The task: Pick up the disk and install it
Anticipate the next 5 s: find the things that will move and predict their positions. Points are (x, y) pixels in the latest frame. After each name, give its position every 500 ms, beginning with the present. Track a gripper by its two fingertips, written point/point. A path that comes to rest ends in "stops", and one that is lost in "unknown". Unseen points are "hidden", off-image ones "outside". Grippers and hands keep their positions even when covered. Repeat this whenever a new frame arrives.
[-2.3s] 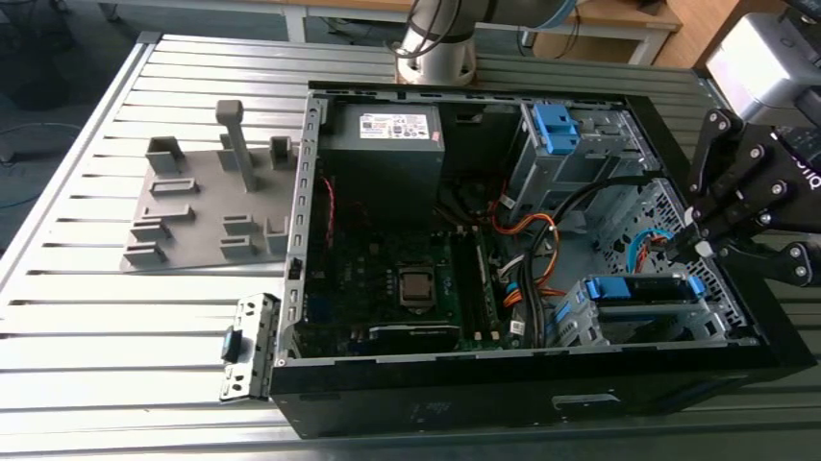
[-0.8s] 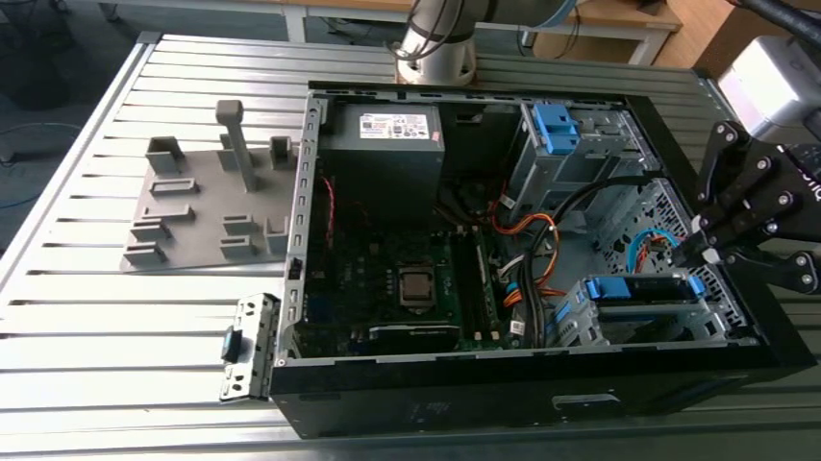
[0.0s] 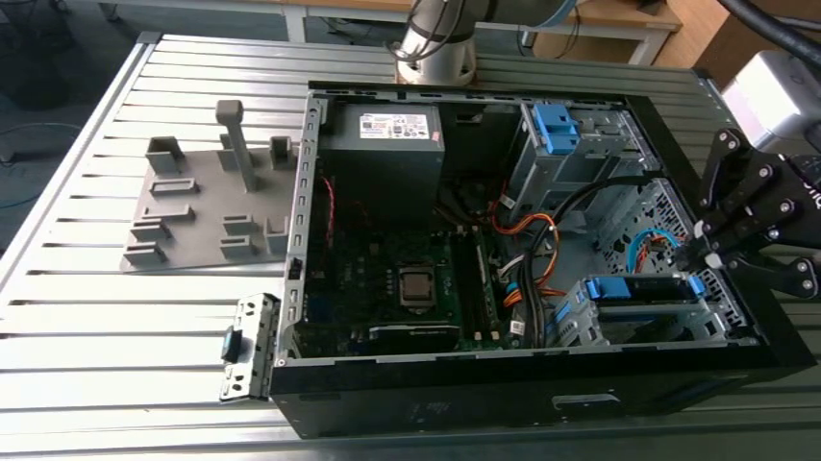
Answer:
gripper: (686, 263)/(686, 263) (691, 265)/(691, 265) (695, 266)/(695, 267) (700, 266)/(700, 267) (701, 266)/(701, 267) (701, 266)/(701, 267) (701, 266)/(702, 267) (698, 258)/(705, 276) (695, 250)/(709, 284) stops

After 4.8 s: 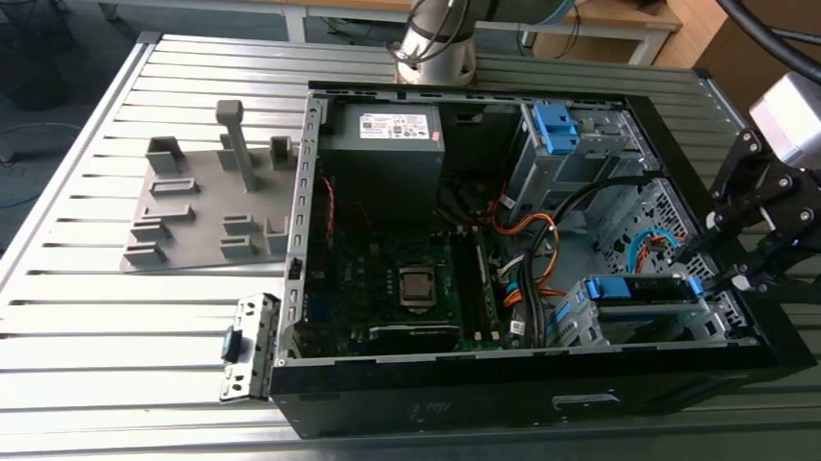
gripper: (698, 249)/(712, 283) (704, 247)/(719, 280) (705, 242)/(720, 275) (703, 235)/(718, 267) (702, 229)/(717, 261) (701, 224)/(715, 255) (699, 220)/(713, 250) (697, 215)/(710, 245) (693, 209)/(706, 238) (688, 200)/(701, 229) (684, 194)/(697, 222)

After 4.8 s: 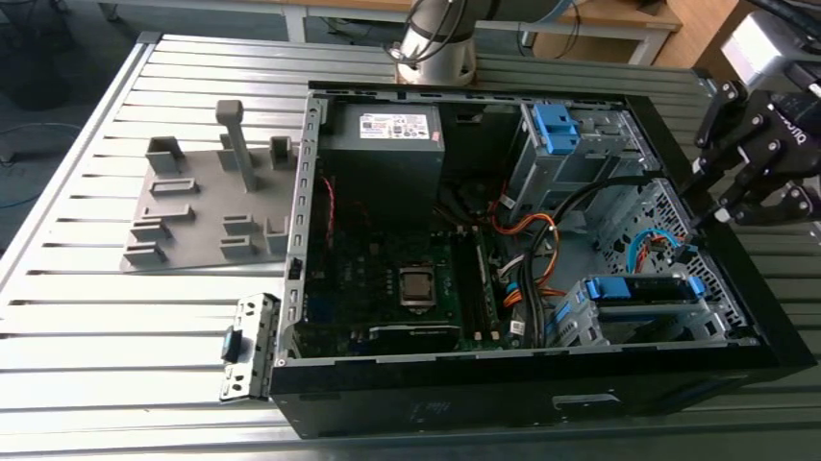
gripper: (685, 196)/(698, 223) (686, 195)/(699, 223) (691, 204)/(705, 232) (694, 212)/(709, 239) (691, 218)/(706, 245) (688, 222)/(703, 249) (687, 223)/(701, 250) (687, 223)/(701, 250) (689, 230)/(696, 243) stops

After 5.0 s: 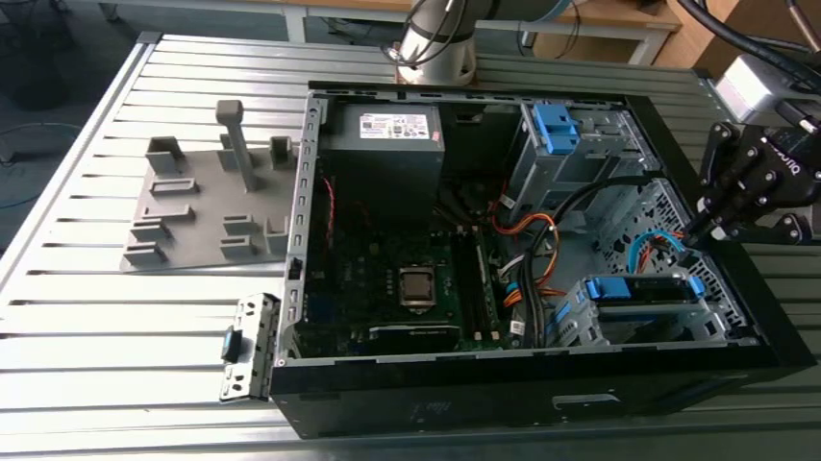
gripper: (691, 233)/(694, 240) (691, 233)/(694, 240) (688, 232)/(692, 239) (687, 232)/(691, 239) (688, 233)/(691, 240) (693, 243)/(696, 250) (697, 255)/(701, 262) (692, 264)/(695, 271) (683, 267)/(686, 274) (678, 270)/(681, 278) (673, 268)/(677, 275)

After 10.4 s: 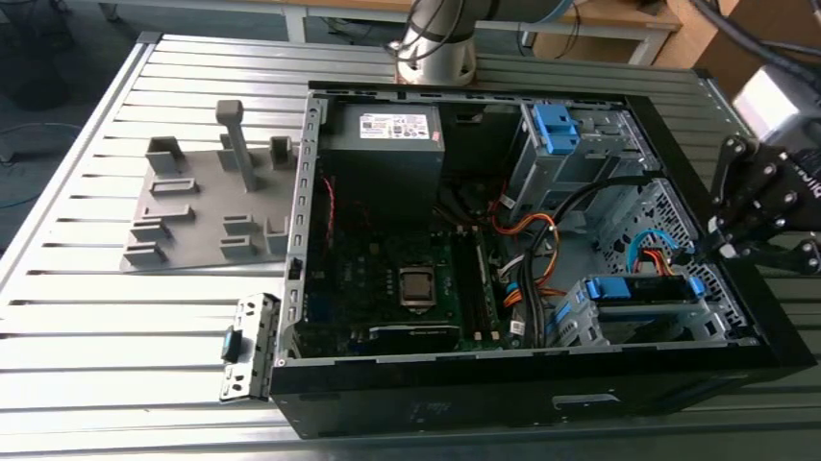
gripper: (702, 255)/(703, 256) (712, 247)/(712, 248) (712, 247)/(712, 247) (712, 246)/(712, 247) (711, 246)/(712, 247) (707, 239)/(716, 255) (703, 231)/(719, 262) (689, 234)/(704, 265) (681, 239)/(695, 269) stops

